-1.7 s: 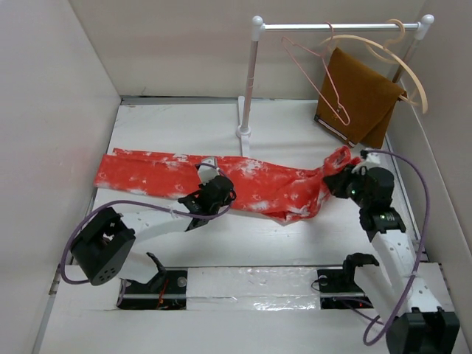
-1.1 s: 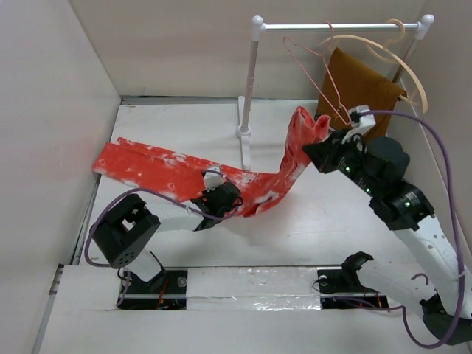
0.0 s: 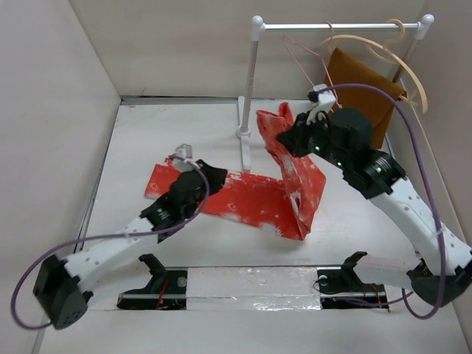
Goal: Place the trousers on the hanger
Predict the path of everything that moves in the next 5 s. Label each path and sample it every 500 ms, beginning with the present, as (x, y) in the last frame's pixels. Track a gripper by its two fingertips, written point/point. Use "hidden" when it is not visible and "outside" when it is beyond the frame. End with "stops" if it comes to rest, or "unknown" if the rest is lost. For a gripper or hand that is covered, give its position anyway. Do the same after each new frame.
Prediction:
red and white trousers: (254, 190) (236, 183) (221, 195) stops
pink wire hanger: (319, 74) (319, 75) (318, 75) (319, 75) (318, 74) (316, 74) (309, 71) (318, 69) (314, 124) (311, 159) (311, 160)
robot's left gripper: (223, 171)/(226, 170) (175, 168)/(178, 166) (149, 171)/(153, 168) (192, 176)/(201, 171) (166, 187)/(172, 178) (164, 190)/(169, 182) (175, 171)/(179, 167) (231, 146)/(238, 144) (272, 144)/(285, 144) (301, 148)/(313, 150) (308, 137)/(317, 139)
robot's right gripper: (276, 135)/(276, 135) (200, 125)/(200, 125) (163, 190)/(176, 182) (264, 123)/(264, 123) (335, 112)/(349, 112) (327, 111)/(336, 111) (315, 107)/(315, 107) (329, 97)/(329, 97) (316, 166)/(316, 166) (314, 188)/(314, 188) (312, 189)/(312, 189)

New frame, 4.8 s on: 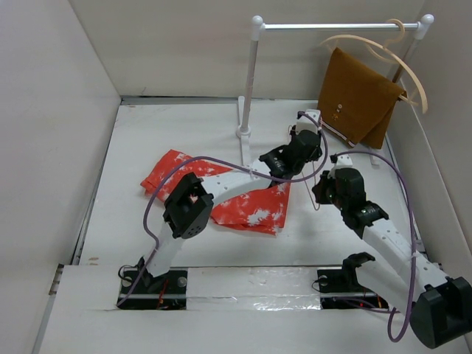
red and white trousers: (220, 193) (220, 193) (220, 193) (220, 193) (219, 193) (218, 192) (219, 192) (244, 192) (253, 194) (254, 194) (257, 192)
pink wire hanger: (310, 159) (313, 161) (305, 172) (296, 188) (290, 195) (284, 199) (275, 202) (258, 201) (249, 201) (251, 198) (258, 188)
robot's left gripper: (307, 142)/(316, 144) (308, 139)/(313, 140) (303, 146)/(305, 147) (296, 161)/(299, 161) (279, 181)/(281, 180) (275, 180)/(277, 180) (266, 177)/(269, 177) (247, 176)/(250, 175) (238, 176)/(241, 176) (247, 167)/(249, 167) (256, 163)/(259, 163)
robot's right gripper: (314, 188)/(314, 188) (311, 191)/(311, 191) (306, 192)/(318, 192) (304, 194)/(312, 192) (291, 203)/(292, 203) (273, 207)/(283, 207) (278, 204)/(278, 204) (308, 195)/(308, 195) (318, 197)/(318, 197) (318, 197)/(318, 197) (315, 181)/(318, 181)

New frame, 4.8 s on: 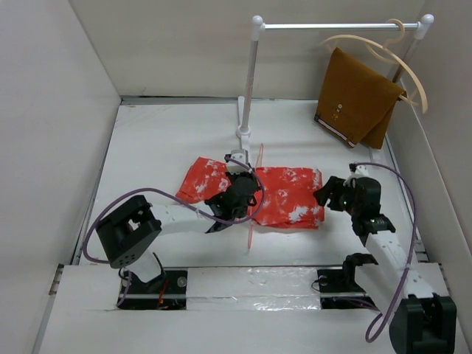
red and white trousers: (254, 194) (263, 188) (260, 188) (257, 187) (257, 183) (271, 164) (298, 127) (294, 116) (308, 122) stops
pink wire hanger: (254, 195) (263, 177) (263, 173) (262, 168) (266, 158) (288, 129) (305, 97) (305, 85) (310, 90) (316, 86) (319, 84)
robot's left gripper: (252, 167)/(254, 167) (260, 152)/(263, 152) (260, 153)/(263, 153) (264, 146)/(270, 146) (265, 112)/(286, 113) (233, 117)/(251, 117) (233, 159)/(248, 159) (230, 179)/(244, 179) (230, 179)/(245, 179) (228, 181)/(243, 180) (218, 180)/(234, 179)
robot's right gripper: (314, 192)/(327, 195) (278, 194)/(284, 192) (252, 198)/(253, 197) (251, 194)/(251, 194) (257, 176)/(257, 176) (279, 142)/(279, 142) (298, 95)/(298, 95) (298, 85)/(298, 85) (302, 87)/(302, 87) (305, 86)/(307, 90) (317, 98)/(330, 104)

